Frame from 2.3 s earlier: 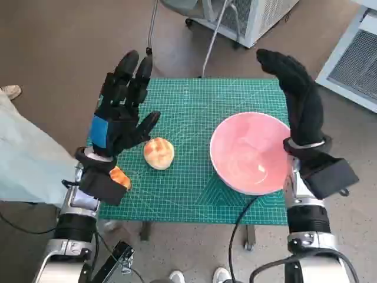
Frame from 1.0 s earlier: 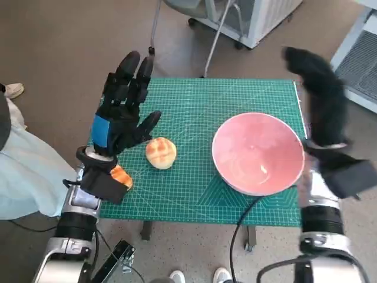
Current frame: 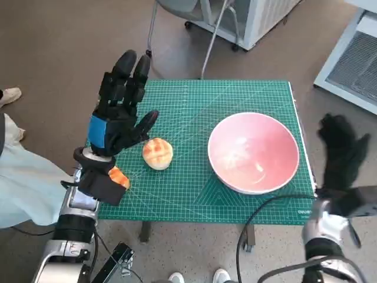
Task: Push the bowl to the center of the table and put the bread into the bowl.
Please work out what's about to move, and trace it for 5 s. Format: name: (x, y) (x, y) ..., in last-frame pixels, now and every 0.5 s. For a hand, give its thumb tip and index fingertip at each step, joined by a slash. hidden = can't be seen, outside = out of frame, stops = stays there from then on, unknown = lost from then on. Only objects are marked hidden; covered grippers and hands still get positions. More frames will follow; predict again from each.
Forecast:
pink bowl: (255, 153) (255, 153) (246, 146) (224, 141) (208, 139) (203, 139) stops
hand on the left: (156, 112)/(146, 57) (148, 111)/(137, 54) (140, 113)/(127, 55) (133, 117)/(118, 60) (127, 121)/(111, 64) (120, 124)/(104, 69) (100, 131)/(87, 77) (78, 153)/(82, 97) (70, 185)/(96, 133) (78, 191)/(112, 144) (84, 187)/(118, 144)
hand on the right: (368, 136)/(341, 117) (341, 133)/(315, 120) (329, 127)/(304, 113) (309, 116)/(284, 104) (294, 109)/(269, 99) (292, 102)/(267, 93) (310, 81)/(278, 64) (311, 75)/(253, 45) (301, 85)/(245, 54) (294, 84)/(238, 56) (297, 84)/(242, 55)

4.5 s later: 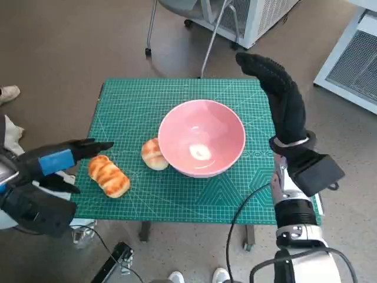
long striped bread: (110, 176) (110, 176) (111, 175) (110, 174) (109, 175) (112, 170) (115, 102) (158, 114) (200, 126) (206, 135) (202, 143)
hand on the left: (78, 191)/(112, 144) (84, 187)/(118, 144) (91, 191)/(124, 151) (97, 192)/(128, 160) (100, 186)/(127, 170) (101, 180)/(130, 165) (96, 116)/(133, 88) (140, 126)/(177, 105) (184, 135)/(220, 121) (191, 137)/(226, 113) (188, 136)/(223, 99)
hand on the right: (294, 84)/(238, 56) (297, 84)/(242, 55) (301, 88)/(245, 58) (304, 92)/(248, 61) (307, 94)/(251, 64) (307, 97)/(251, 67) (308, 96)/(253, 67) (312, 97)/(256, 67) (316, 98)/(259, 67) (319, 99)/(263, 68) (323, 100)/(266, 69)

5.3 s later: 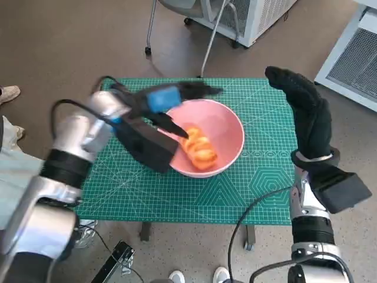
pink bowl: (203, 139) (203, 139) (203, 139) (203, 139) (203, 139) (203, 139) (203, 138) (205, 138) (214, 139) (225, 140) (227, 140)
long striped bread: (200, 148) (200, 148) (200, 148) (200, 148) (200, 148) (200, 148) (201, 148) (203, 148) (211, 149) (221, 151) (223, 151)
round bread bun: hidden hidden (157, 153) (157, 153) (157, 153) (157, 153) (157, 153) (159, 152) (164, 152) (161, 153) (139, 139)
hand on the left: (187, 136)/(221, 91) (160, 140)/(186, 89) (133, 144)/(151, 88) (128, 150)/(140, 96) (136, 159)/(143, 110) (142, 164)/(146, 120) (148, 165)/(153, 126) (154, 165)/(162, 130) (161, 166)/(172, 135) (158, 167)/(171, 139) (136, 153)/(149, 125)
hand on the right: (325, 101)/(268, 70) (323, 100)/(267, 69) (321, 98)/(265, 68) (321, 96)/(265, 66) (322, 94)/(265, 64) stops

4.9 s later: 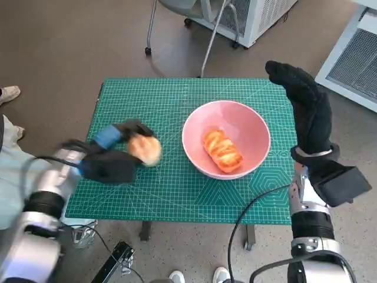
round bread bun: (145, 149) (133, 104) (185, 92) (218, 126) (216, 137) (215, 139) (205, 141) (205, 145) stops
hand on the left: (142, 163)/(155, 136) (128, 119)/(141, 87) (175, 109)/(196, 76) (207, 138)/(236, 120) (205, 147)/(235, 132) (208, 148)/(242, 121) (219, 142)/(247, 95) (205, 124)/(220, 63) (164, 104)/(169, 38) (148, 91)/(149, 27) (147, 87)/(147, 26)
hand on the right: (325, 95)/(268, 64) (322, 92)/(266, 63) (321, 89)/(263, 60) (325, 88)/(266, 58) (328, 89)/(269, 59) (331, 91)/(272, 59) (332, 90)/(272, 58) (333, 87)/(273, 55) (342, 75)/(279, 40) (346, 70)/(283, 33) (346, 69)/(283, 31)

